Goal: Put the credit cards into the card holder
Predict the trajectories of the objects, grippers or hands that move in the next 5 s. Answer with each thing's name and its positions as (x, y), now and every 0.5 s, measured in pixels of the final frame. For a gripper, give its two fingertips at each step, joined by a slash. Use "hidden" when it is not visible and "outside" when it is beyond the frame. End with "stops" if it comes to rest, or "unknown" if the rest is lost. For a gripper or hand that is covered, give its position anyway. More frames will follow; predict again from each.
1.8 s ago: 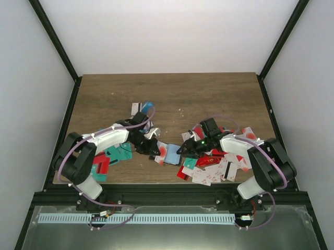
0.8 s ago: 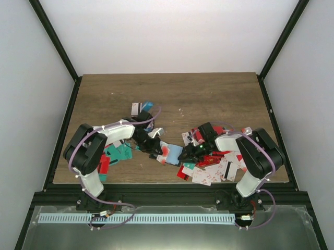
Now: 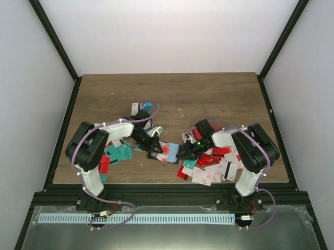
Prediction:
white card with red circles: (164, 153) (165, 149) (165, 149) (166, 149) (167, 149) (168, 149) stops
robot's left gripper: (162, 152)/(162, 152) (163, 149)/(163, 149) (164, 150)/(164, 150) (165, 150)/(165, 150) (165, 149)/(166, 149) (166, 148)/(166, 148) (166, 149)/(167, 149) (167, 148)/(167, 148) (165, 149)/(169, 147) (160, 147)/(165, 146) (163, 146)/(163, 146)
robot's right gripper: (177, 157)/(180, 158) (176, 156)/(179, 158) (175, 156)/(178, 157) (175, 155)/(177, 157) (174, 154)/(176, 155) (174, 153)/(176, 155) (174, 153)/(176, 154) (175, 149)/(178, 150) (176, 140)/(180, 141) (177, 138)/(181, 139) (175, 140)/(178, 142)

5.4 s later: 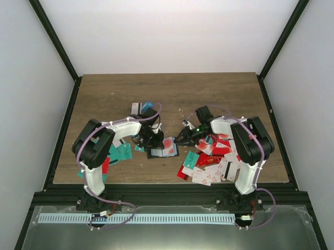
white card with red circles: (168, 146) (168, 146) (168, 146) (168, 146) (165, 146) (159, 147) (155, 147) stops
robot's left gripper: (163, 148)/(163, 148) (163, 148)/(163, 148) (163, 148)/(163, 148) (162, 147)/(163, 147) (157, 135)/(159, 134) (142, 127)/(144, 126) (145, 127)/(148, 126) (179, 137)/(182, 136) (196, 132)/(199, 131) (201, 136)/(204, 135) (201, 139)/(203, 139)
robot's right gripper: (175, 142)/(178, 144) (172, 142)/(175, 144) (170, 144)/(173, 146) (168, 144)/(172, 146) (167, 145)/(171, 147) (141, 135)/(144, 136) (159, 134)/(164, 135) (200, 142)/(208, 148) (204, 148)/(210, 156) stops

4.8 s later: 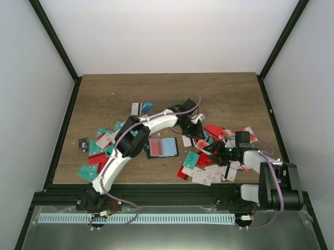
white card with red circles: (205, 147) (204, 147) (204, 147) (205, 141) (205, 121) (197, 101) (188, 91) (185, 86) (184, 85) (175, 97) (166, 119)
robot's left gripper: (200, 138)/(203, 138) (202, 140)/(204, 140) (202, 142)/(204, 142) (201, 130)/(204, 130) (190, 107)/(196, 106) (174, 103)/(182, 99) (180, 97)/(185, 91) (185, 92)/(186, 90) (186, 90)/(186, 90) (181, 94)/(181, 94) (167, 125)/(167, 125)
robot's right gripper: (204, 148)/(209, 157) (204, 148)/(208, 154) (206, 152)/(207, 153) (206, 147)/(206, 148) (208, 125)/(208, 125) (198, 104)/(198, 104) (189, 97)/(189, 97) (186, 94)/(186, 94) (187, 94)/(187, 94) (183, 99)/(183, 106) (182, 114)/(186, 119)

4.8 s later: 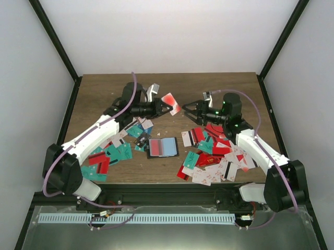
white card with red circles: (171, 104) (160, 137) (158, 149) (158, 150) (159, 147) (159, 148) (159, 150) (160, 150) (160, 147) stops
robot's left gripper: (172, 108)/(172, 108) (161, 141)/(161, 141) (157, 153)/(157, 153) (157, 154)/(158, 154) (158, 151)/(158, 151) (157, 152)/(157, 152) (158, 153)/(158, 153) (158, 153)/(158, 152) (159, 149)/(159, 149) (159, 148)/(159, 148) (161, 147)/(161, 147)
robot's right gripper: (183, 106)/(185, 112) (182, 122)/(187, 126) (182, 134)/(186, 138) (179, 139)/(183, 142) (177, 140)/(182, 143) (176, 143)/(180, 145) (175, 145)/(179, 147) stops

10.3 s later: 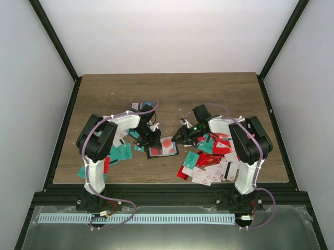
white card with red circles: (168, 146) (168, 145) (168, 145) (168, 145) (168, 145) (167, 145) (154, 146) stops
robot's left gripper: (161, 148)/(161, 148) (161, 148)/(162, 148) (161, 148)/(162, 148) (162, 148)/(162, 148) (162, 145)/(162, 145) (157, 138)/(157, 138) (148, 140)/(149, 140) (141, 139)/(141, 139) stops
robot's right gripper: (172, 141)/(175, 143) (172, 142)/(175, 144) (170, 142)/(173, 145) (167, 143)/(171, 145) (167, 144)/(171, 146) (167, 145)/(170, 147) (152, 141)/(156, 142) (146, 144)/(150, 146) (153, 139)/(157, 139) (155, 148)/(159, 150) (155, 146)/(159, 147)

